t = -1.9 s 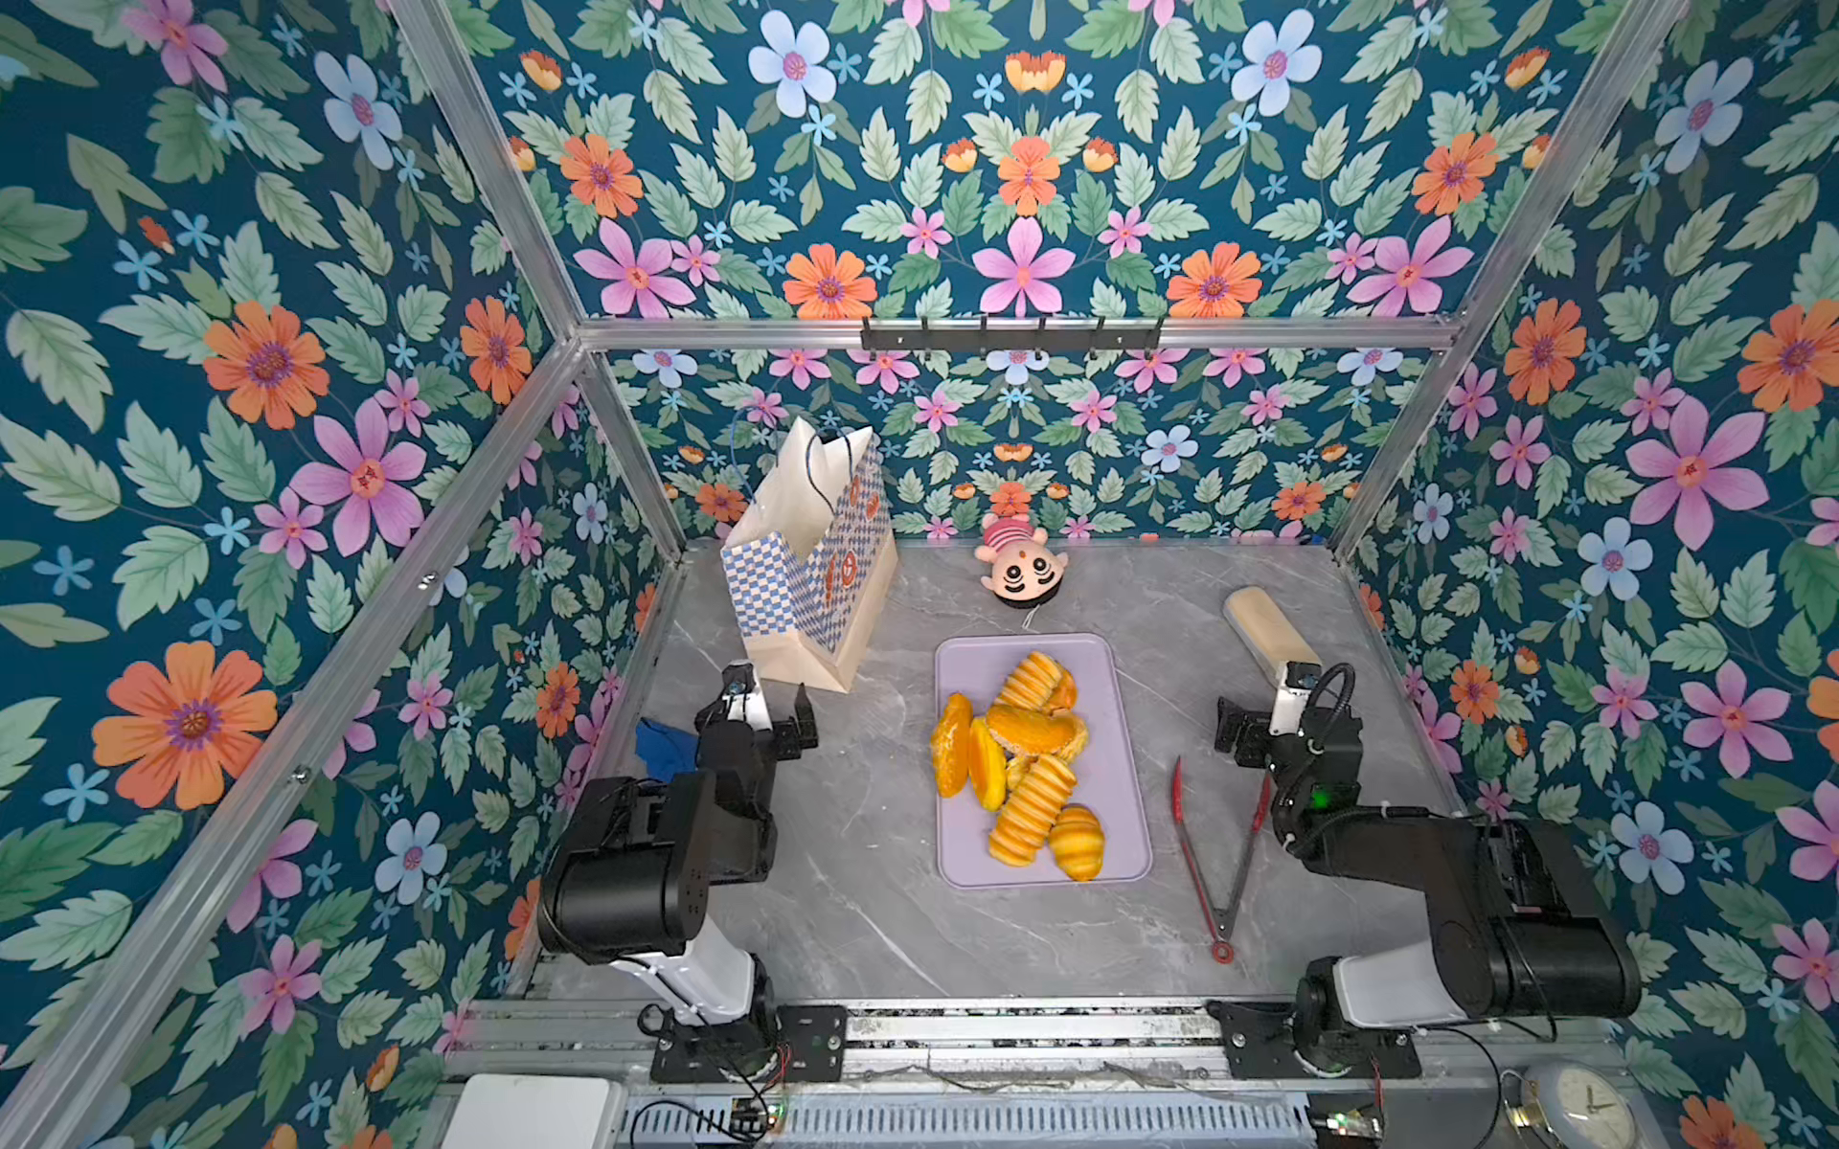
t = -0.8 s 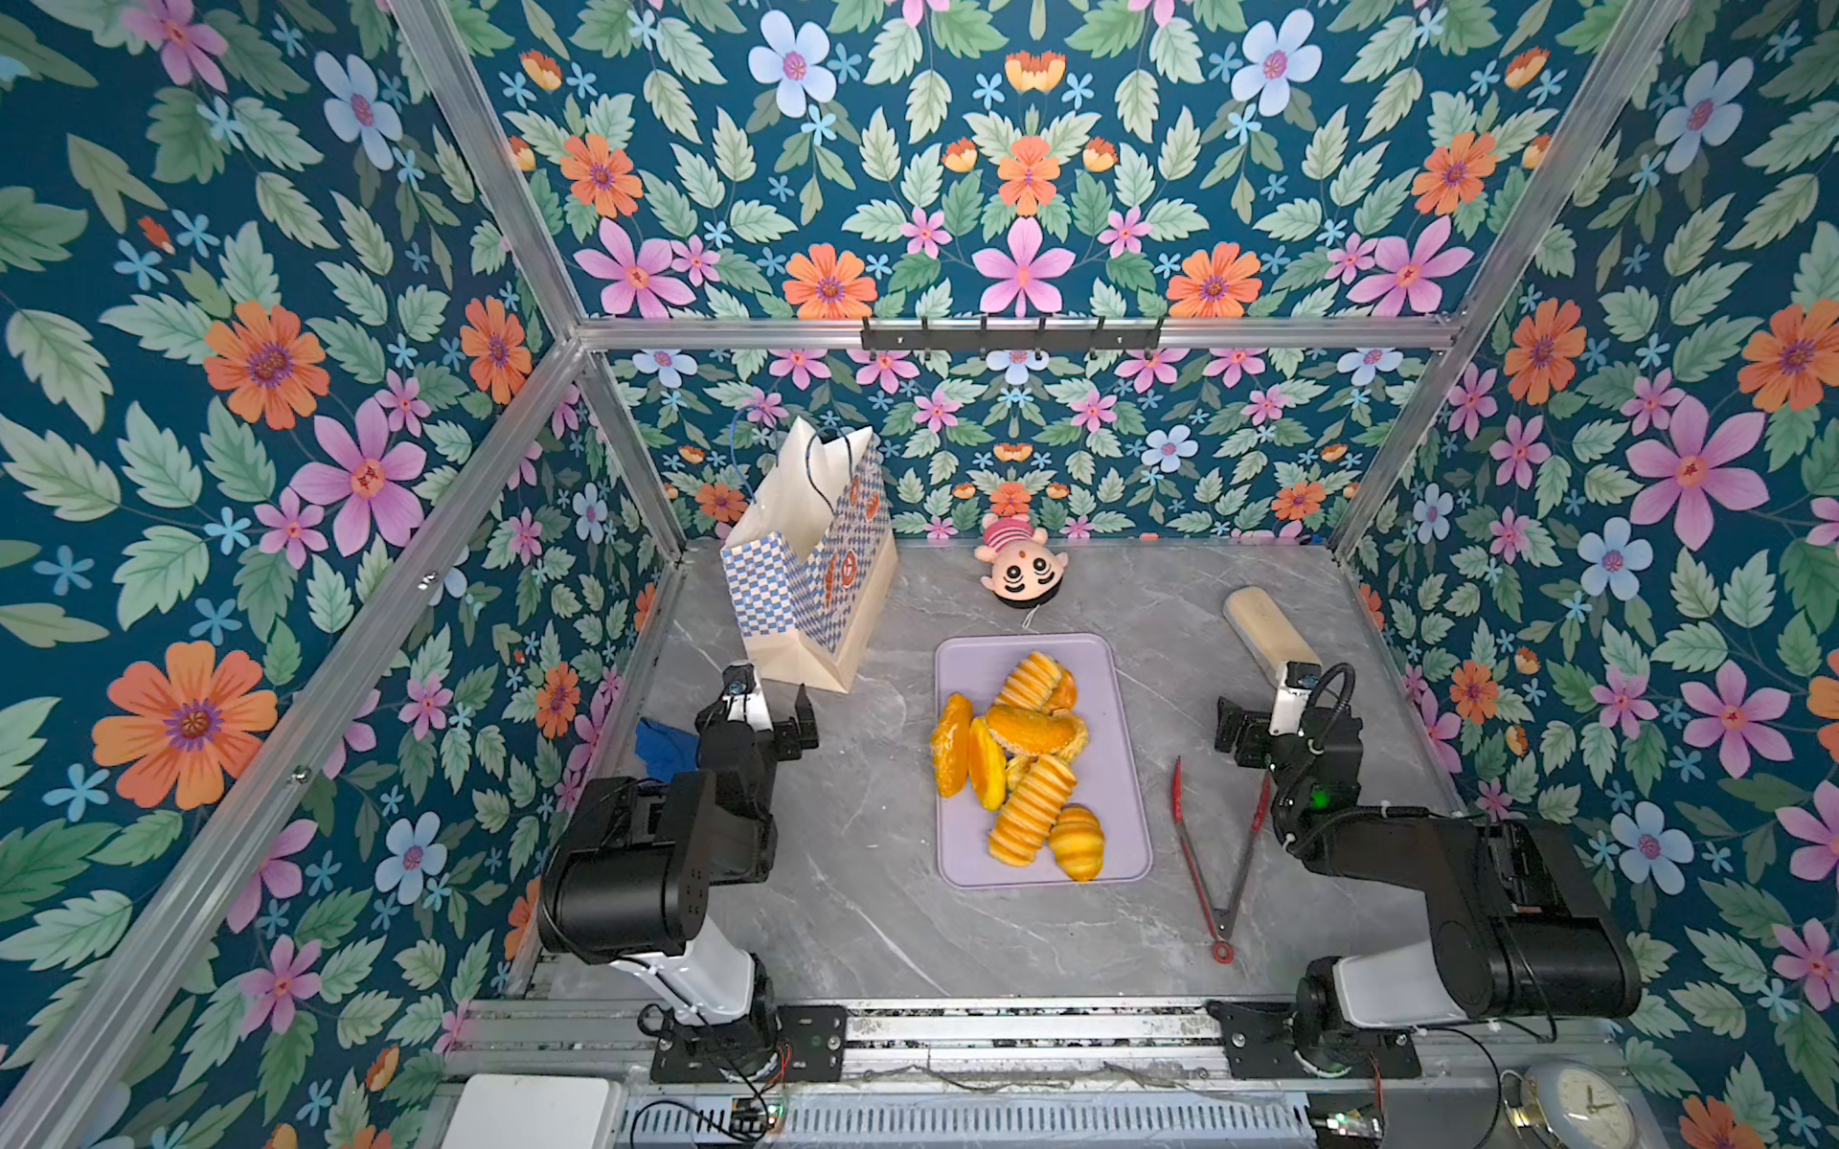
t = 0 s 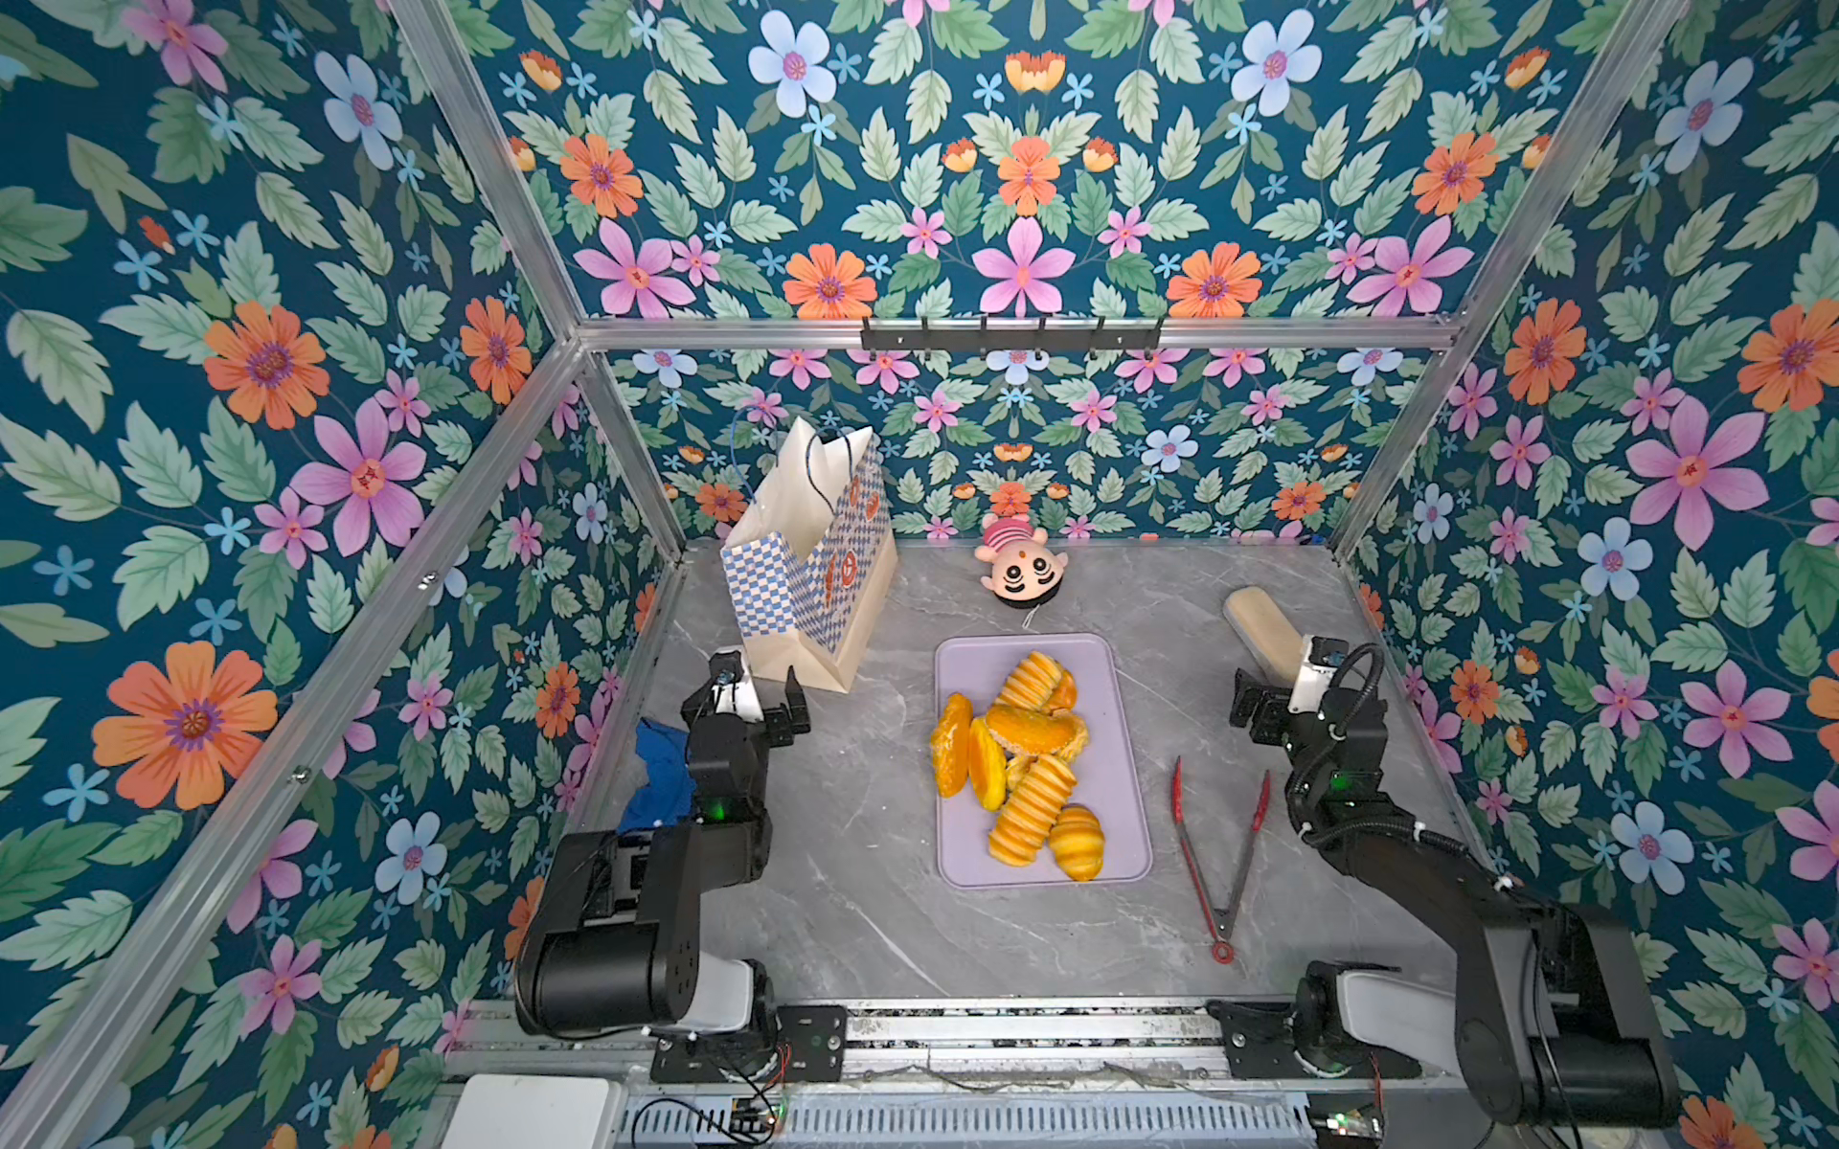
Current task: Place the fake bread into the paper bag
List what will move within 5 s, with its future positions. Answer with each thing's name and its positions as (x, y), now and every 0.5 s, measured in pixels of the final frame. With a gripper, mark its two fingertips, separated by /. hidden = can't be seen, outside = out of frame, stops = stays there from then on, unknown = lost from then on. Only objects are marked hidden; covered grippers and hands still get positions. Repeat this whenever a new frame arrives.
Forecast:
blue checkered paper bag: (810, 560) (810, 560) (810, 560) (810, 560) (810, 560) (810, 560) (810, 560) (811, 561) (813, 566) (813, 619) (818, 672)
robot's left gripper: (711, 674)/(784, 665) (679, 646)/(748, 615) (728, 654)/(781, 626) (808, 705)/(864, 685) (863, 741)/(920, 724) (747, 572)/(821, 546) (675, 487)/(743, 468) (723, 504)/(774, 493) (750, 507)/(751, 506) (759, 556)/(759, 556) (761, 612)/(761, 612)
robot's right gripper: (1240, 673)/(1310, 682) (1309, 666)/(1376, 707) (1278, 712)/(1323, 745) (1227, 745)/(1265, 773) (1213, 827)/(1261, 860) (1214, 832)/(1256, 863) (1183, 751)/(1221, 777) (1133, 752)/(1172, 770) (1137, 747)/(1174, 763) (1137, 734)/(1174, 748) (1135, 726)/(1172, 739)

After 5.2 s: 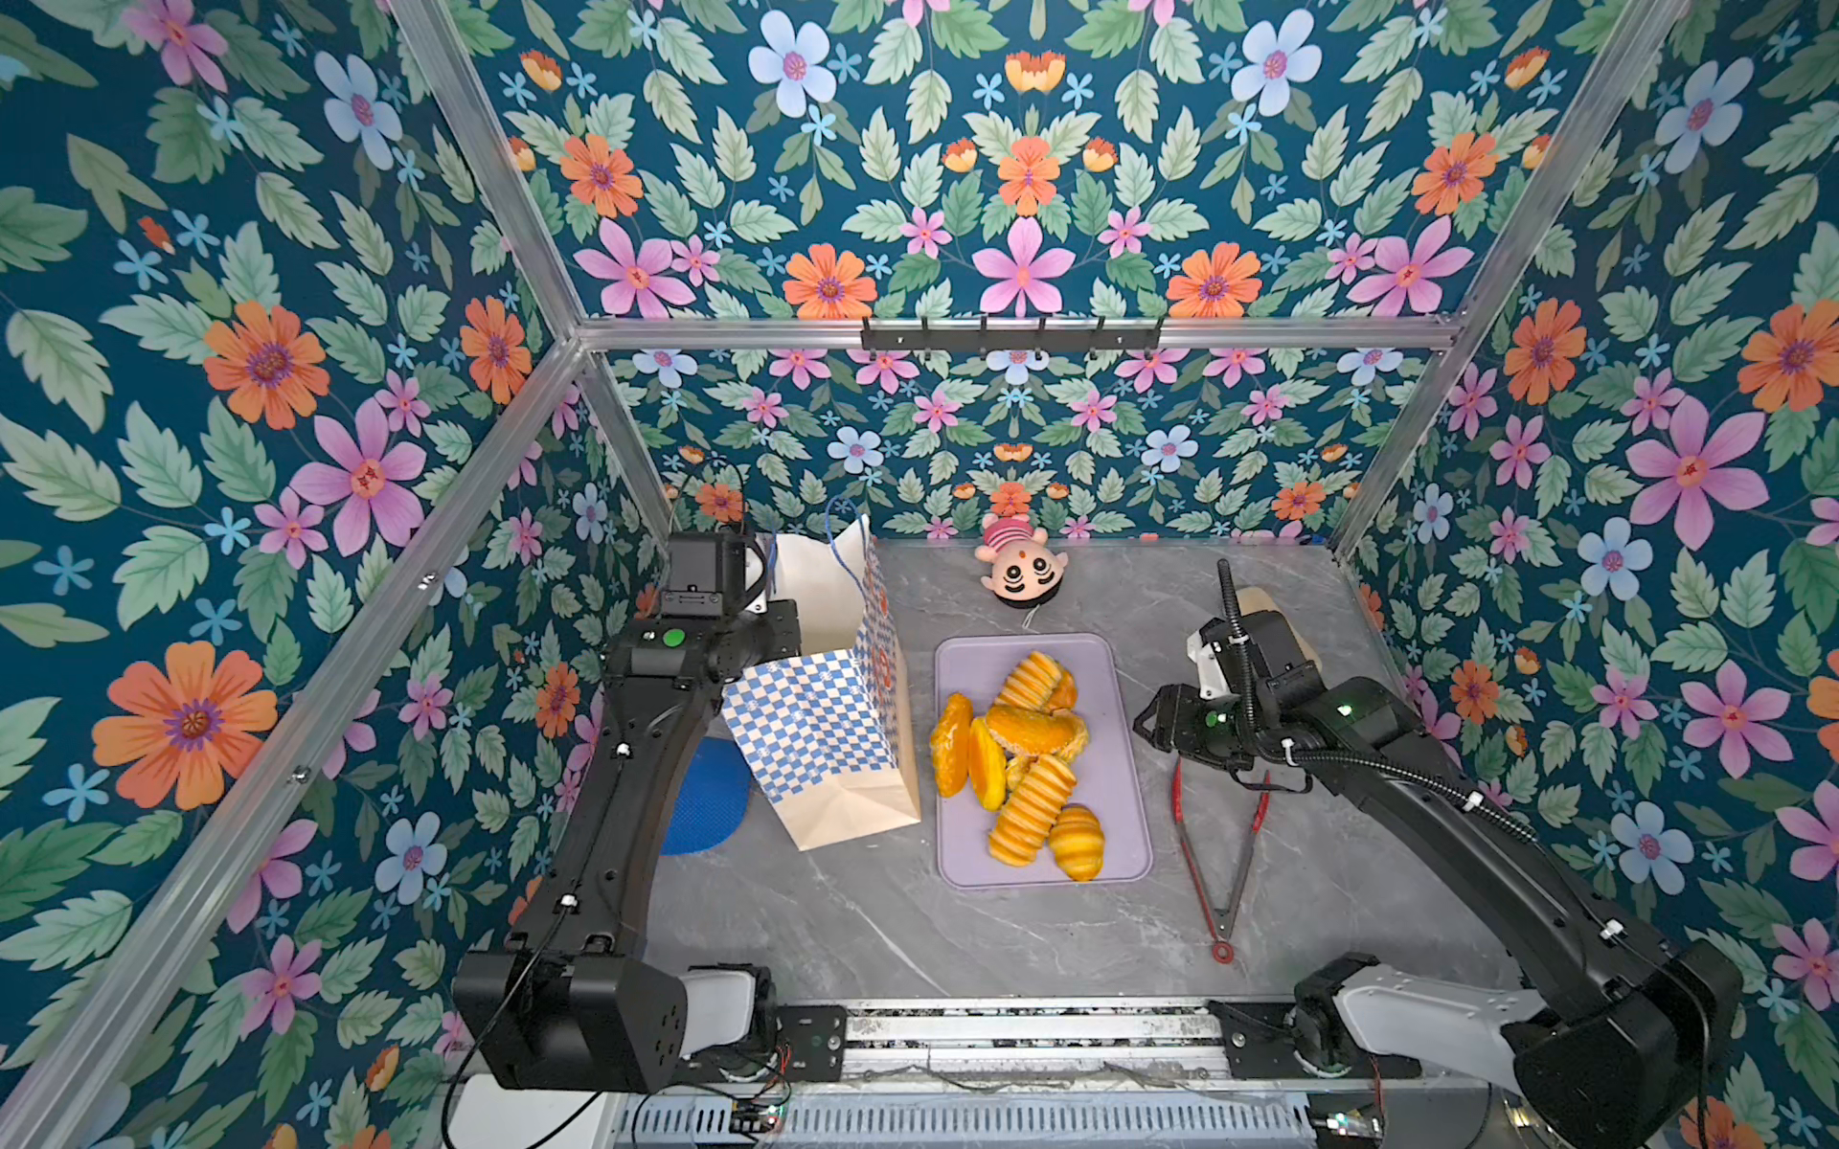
blue checkered paper bag: (822, 692) (811, 718) stops
robot's left gripper: (779, 623)/(779, 623) (766, 653)/(768, 653) (751, 671)/(807, 667) (733, 647)/(817, 638) (717, 658)/(805, 648) (674, 660)/(771, 645) (685, 706)/(777, 689) (705, 691)/(794, 673) (712, 683)/(800, 665) stops
robot's right gripper: (1136, 726)/(1173, 739) (1143, 730)/(1182, 742) (1141, 729)/(1189, 745) (1144, 732)/(1198, 749) (1160, 733)/(1215, 750) (1174, 766)/(1236, 788) (1186, 844)/(1256, 879) (1180, 872)/(1245, 909) (1172, 873)/(1243, 900) (1186, 866)/(1241, 891) (1172, 833)/(1237, 862)

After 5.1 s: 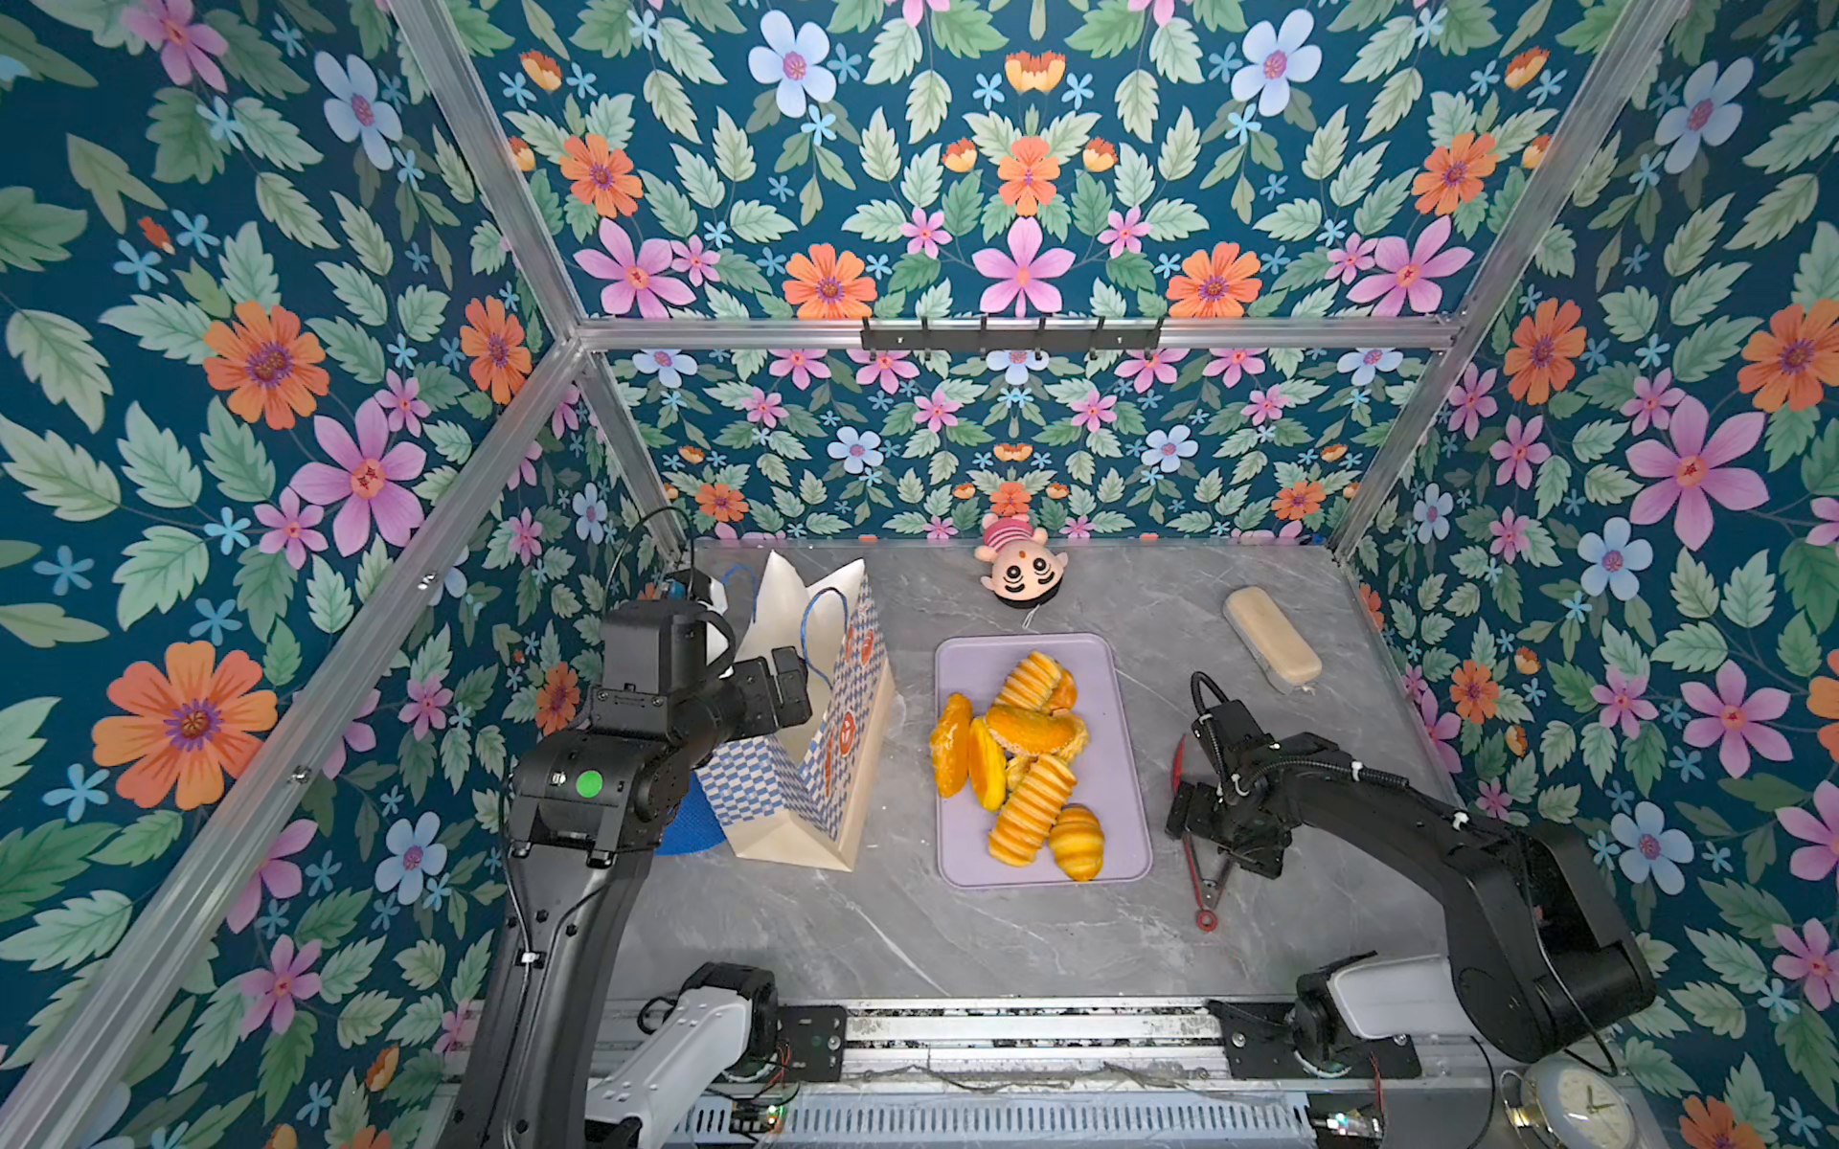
red tongs: (1207, 830) (1215, 816) (1228, 796) (1242, 754) (1226, 724) (1188, 720) (1152, 725) (1137, 714) (1121, 704) (1107, 694) (1093, 691)
robot's left gripper: (720, 679)/(807, 663) (717, 675)/(804, 659) (713, 659)/(802, 645) (692, 624)/(786, 610) (657, 631)/(757, 616) (649, 656)/(745, 638) (672, 676)/(761, 660) (725, 680)/(757, 675) (760, 671)/(765, 670) (773, 685)/(777, 684) (747, 693)/(788, 681)
robot's right gripper: (1173, 837)/(1238, 865) (1187, 846)/(1234, 864) (1205, 808)/(1240, 823) (1221, 766)/(1252, 778) (1208, 730)/(1236, 738) (1165, 736)/(1189, 742) (1138, 744)/(1162, 748) (1134, 752)/(1161, 756) (1117, 732)/(1146, 738) (1093, 709)/(1124, 717) (1082, 704)/(1117, 715)

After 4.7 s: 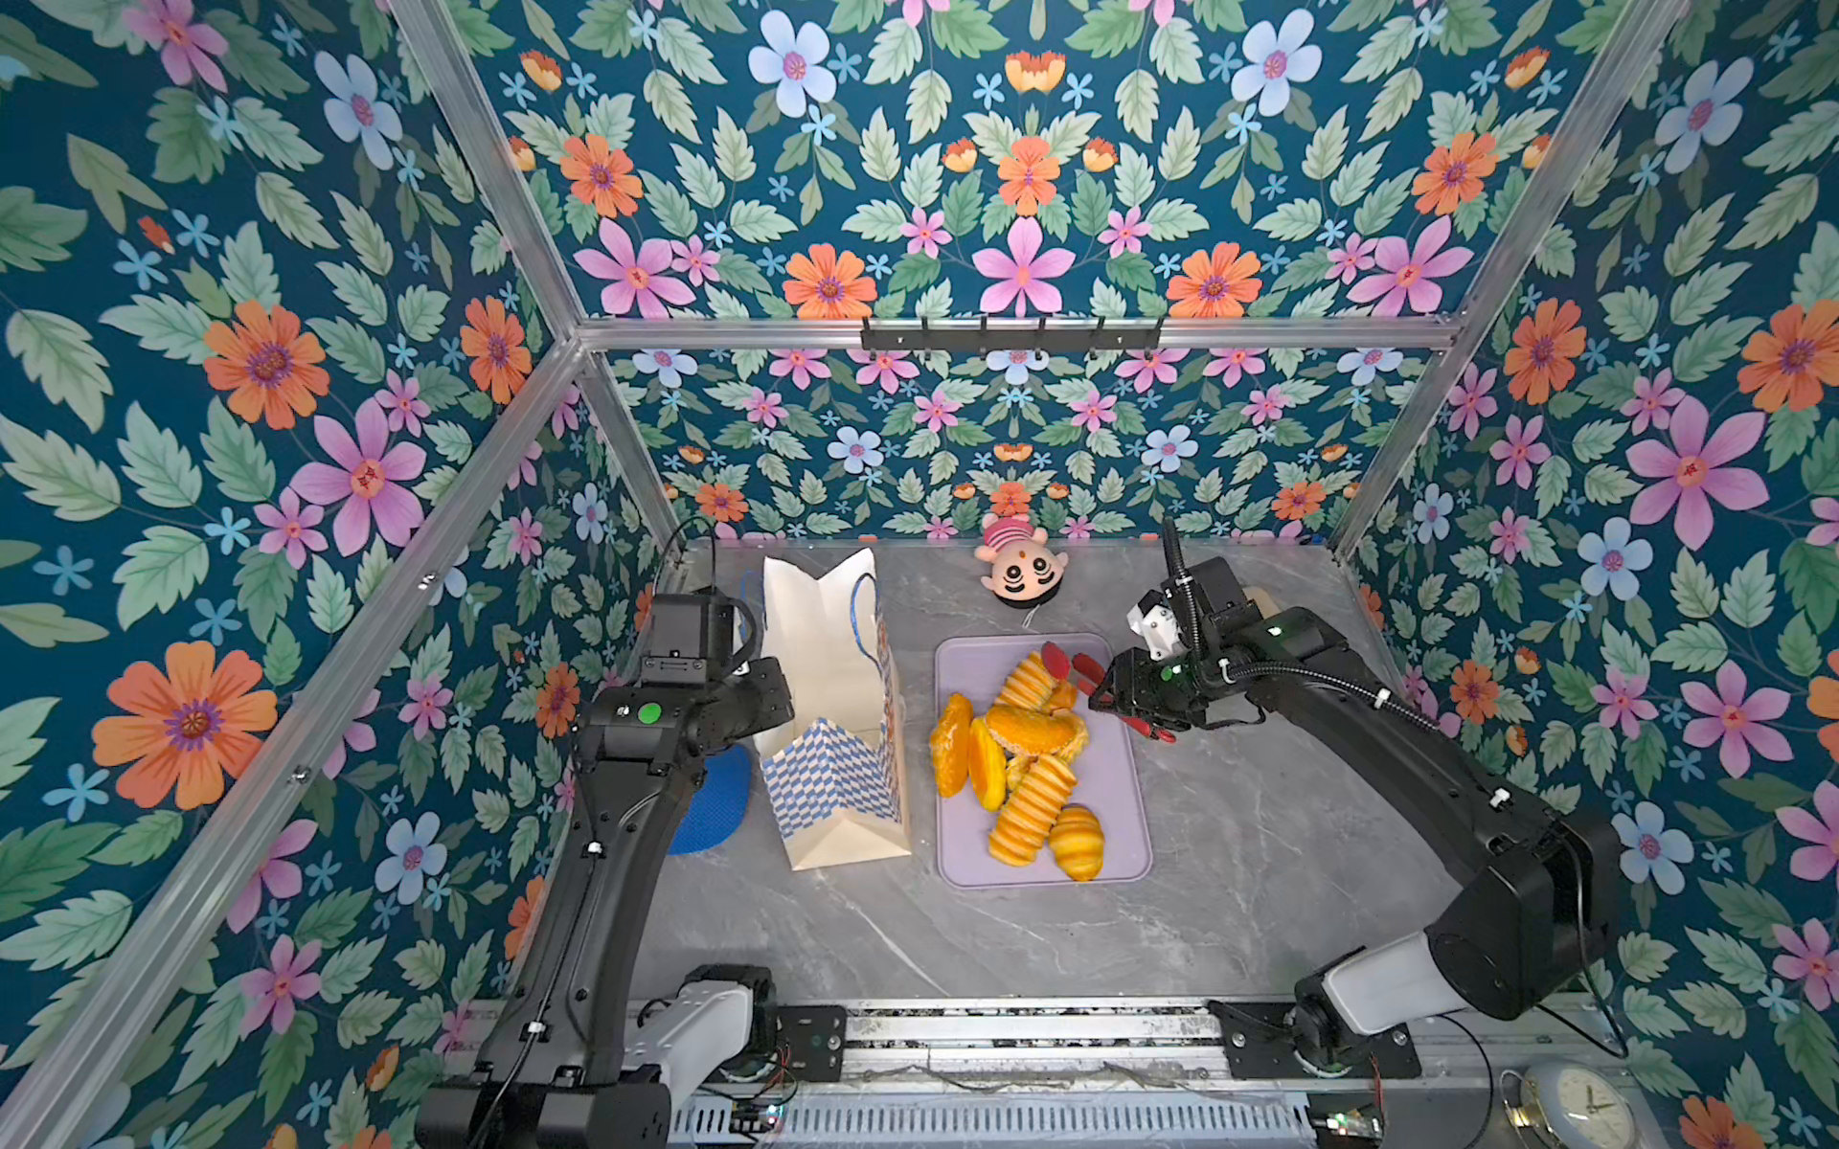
red tongs: (1103, 692) (1087, 690) (1070, 687) (1087, 684) (1115, 674) (1139, 645) (1116, 592) (1029, 544) (945, 534) (913, 566) (913, 590)
ridged long bread: (1026, 689) (1026, 689) (1024, 692) (1032, 678) (1060, 664) (1078, 624) (1032, 560) (936, 509) (857, 508) (837, 551) (843, 580)
robot's left gripper: (763, 691)/(782, 685) (747, 695)/(787, 683) (739, 693)/(790, 679) (724, 688)/(793, 669) (725, 684)/(792, 666) (728, 677)/(788, 663) (736, 680)/(782, 669) (754, 682)/(780, 676) (769, 686)/(780, 684) stops
robot's right gripper: (1092, 704)/(1123, 713) (1076, 701)/(1112, 712) (1061, 696)/(1095, 707) (1075, 693)/(1098, 701) (1113, 689)/(1136, 696) (1137, 664)/(1158, 670) (1117, 609)/(1136, 614) (1042, 563)/(1060, 563) (935, 548)/(956, 544) (919, 590)/(941, 584) (919, 615)/(944, 605)

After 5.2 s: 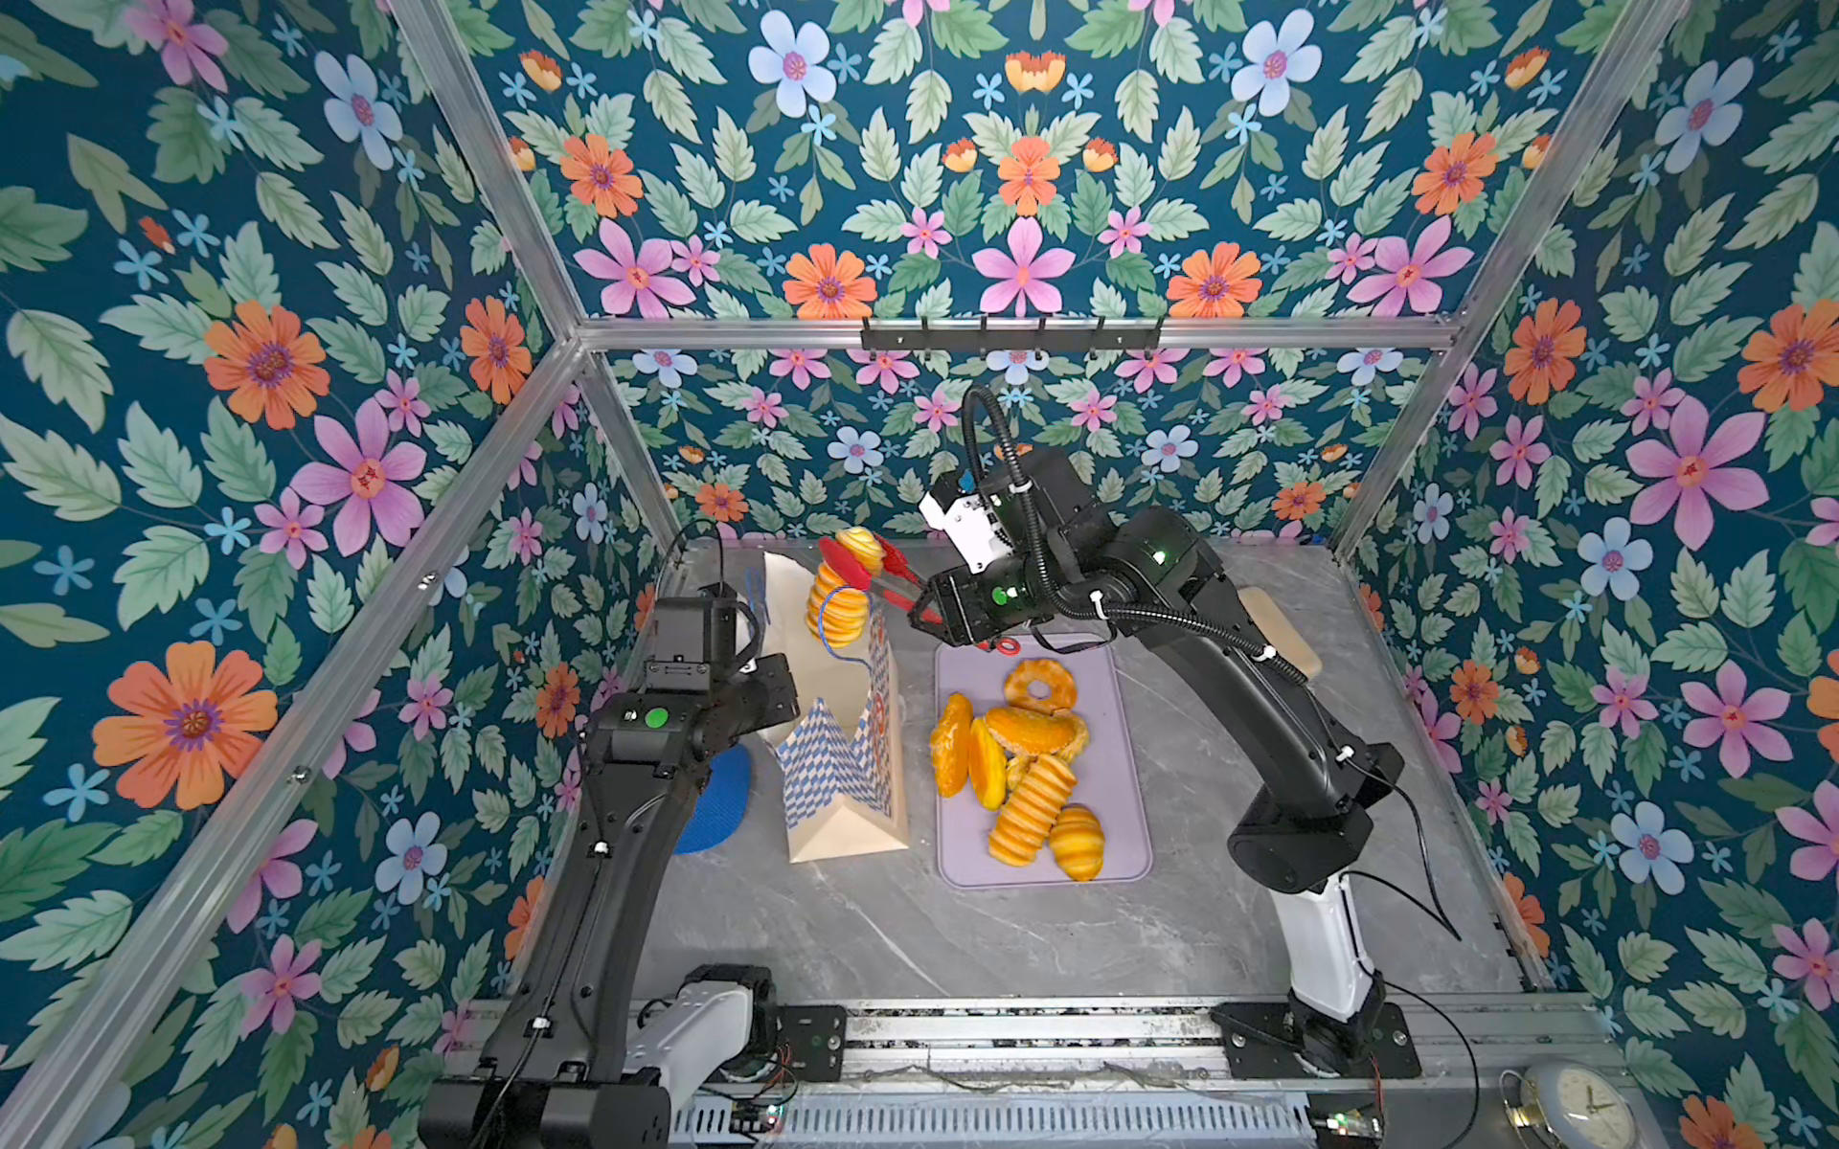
red tongs: (914, 595) (917, 583) (986, 572) (1118, 661) (1129, 733) (1121, 761) (1111, 767) (1099, 767) (1090, 759) (1108, 745) (1118, 713)
ridged long bread: (845, 586) (853, 707) stops
smooth oval bread: (1031, 730) (1031, 730) (1031, 730) (1031, 730) (1031, 730) (1031, 730) (1030, 729) (1026, 727) (1015, 724) (1030, 708) (1034, 673)
robot's right gripper: (912, 617)/(944, 605) (905, 606)/(941, 593) (973, 587)/(1011, 575) (1103, 681)/(1141, 679) (1114, 753)/(1149, 760) (1104, 771)/(1136, 784) (1096, 779)/(1127, 795) (1084, 777)/(1112, 795) (1082, 769)/(1102, 783) (1104, 759)/(1119, 770) (1117, 728)/(1131, 738)

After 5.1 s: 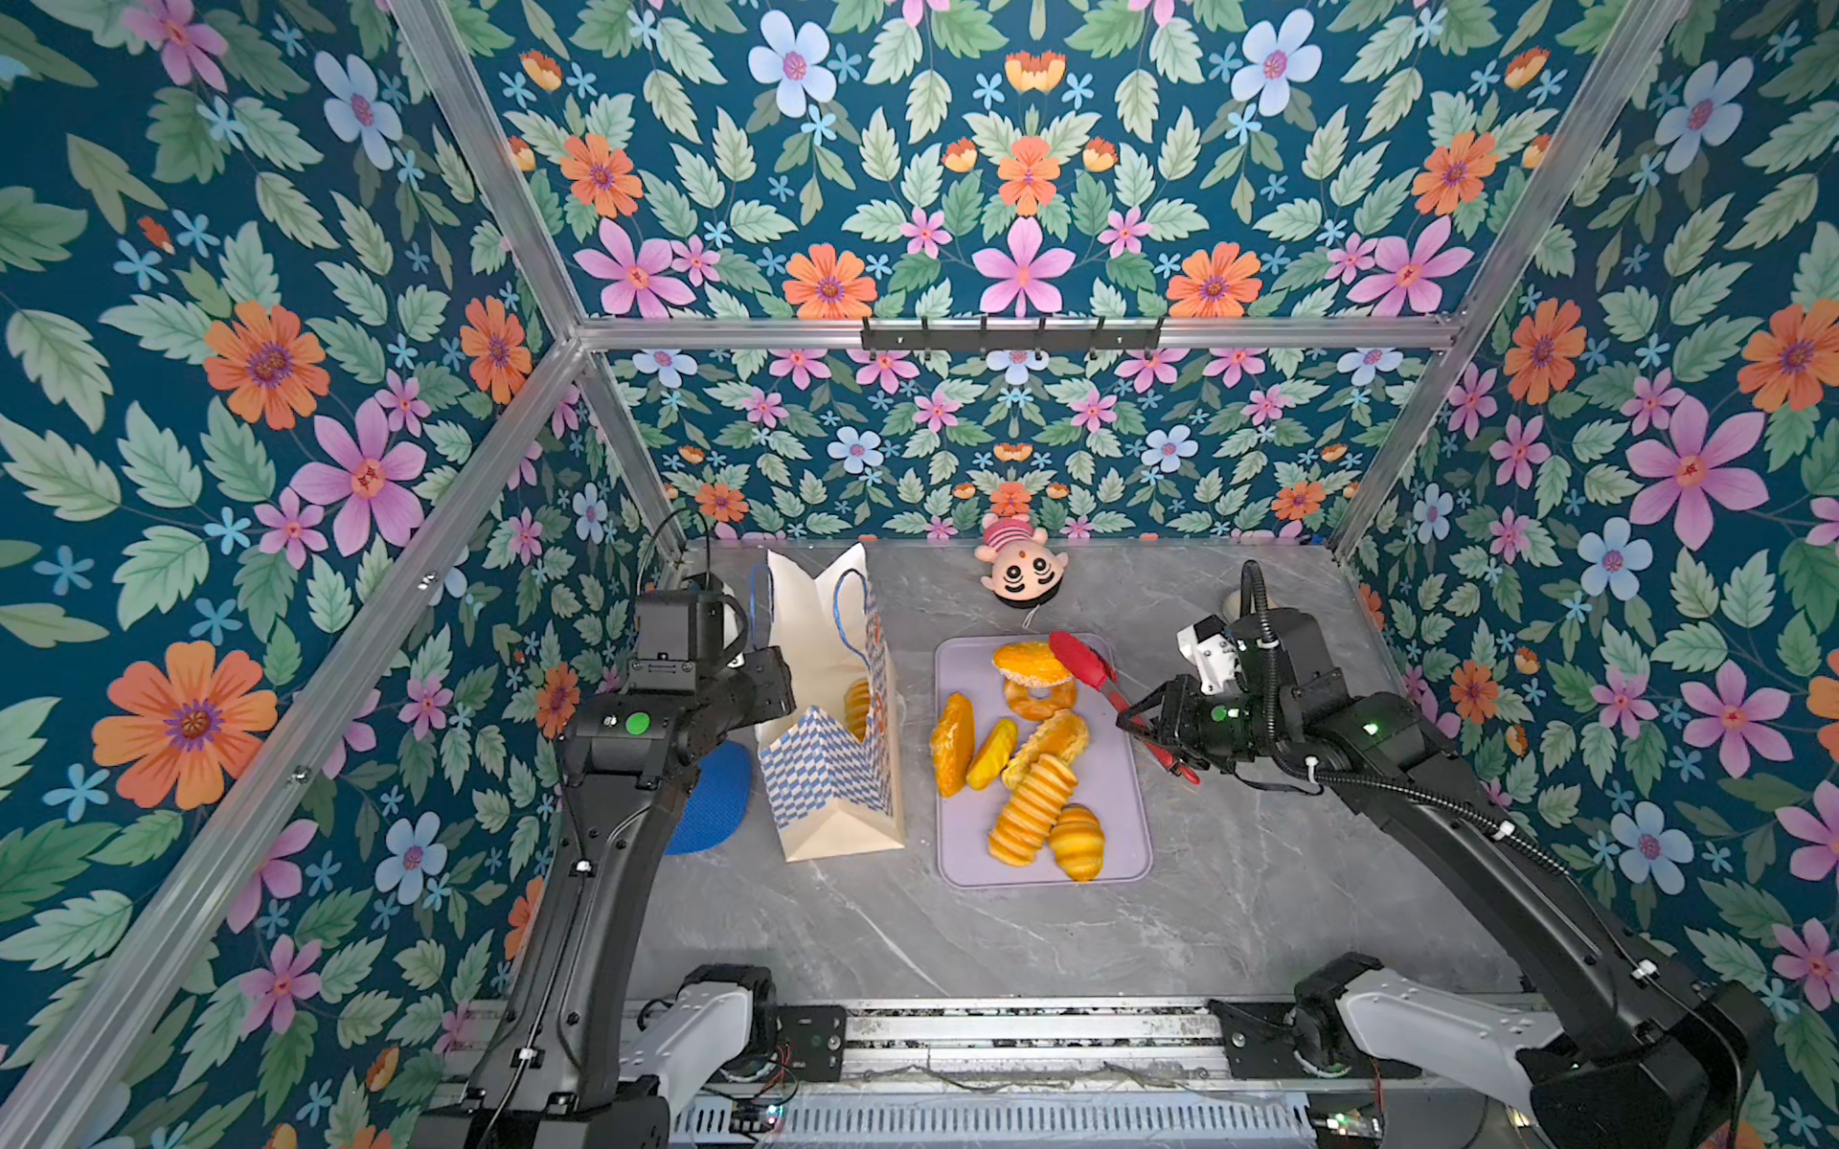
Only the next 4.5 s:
red tongs: (1121, 704) (1117, 658) (1076, 588) (1008, 529) (940, 527) (919, 558) (921, 575) (930, 574) (948, 556) (1040, 579)
smooth oval bread: (1034, 664) (1024, 616) (979, 548) (906, 495) (835, 509) (819, 552) (823, 584) (831, 641) (797, 712) (791, 717)
robot's right gripper: (1118, 719)/(1133, 729) (1117, 677)/(1132, 685) (1093, 600)/(1105, 607) (1013, 544)/(1024, 550) (946, 545)/(958, 548) (935, 577)/(948, 576) (930, 598)/(948, 593) (922, 600)/(950, 591) (942, 578)/(971, 571) (1028, 597)/(1059, 595)

